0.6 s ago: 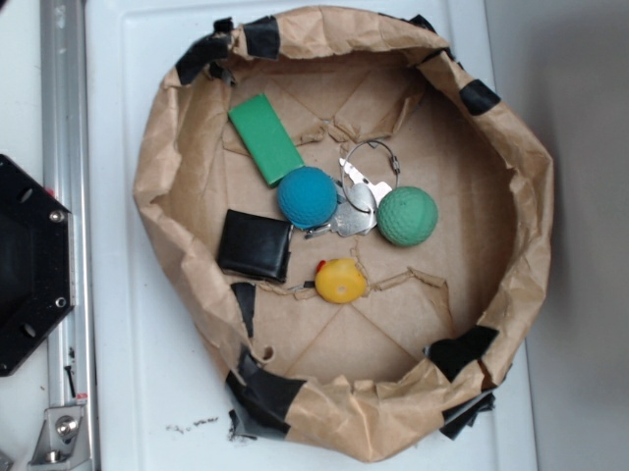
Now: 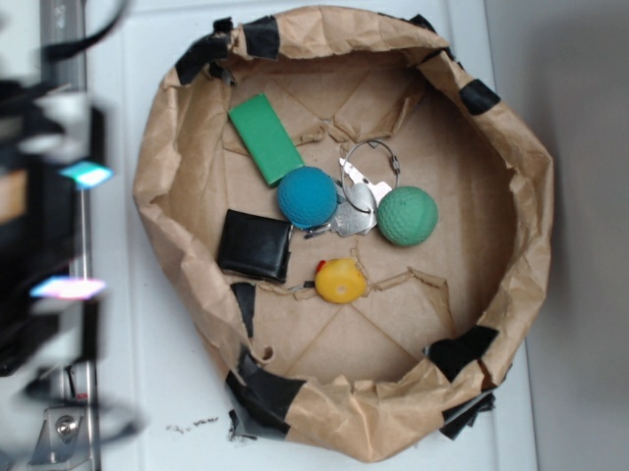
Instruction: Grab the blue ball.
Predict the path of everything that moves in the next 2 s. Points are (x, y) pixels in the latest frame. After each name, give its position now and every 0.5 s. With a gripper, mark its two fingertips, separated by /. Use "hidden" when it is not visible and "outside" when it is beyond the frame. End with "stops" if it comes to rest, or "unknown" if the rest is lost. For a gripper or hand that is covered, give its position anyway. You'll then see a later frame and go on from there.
blue dimpled ball: (308, 197) hidden hidden hidden (338, 188)
black box: (255, 245) (255, 244) (255, 235) (255, 232) (254, 230)
robot's right gripper: (66, 144)/(69, 292) (313, 120)/(301, 228) (326, 119)/(312, 203) (340, 144)/(332, 200) (350, 138)/(348, 197)

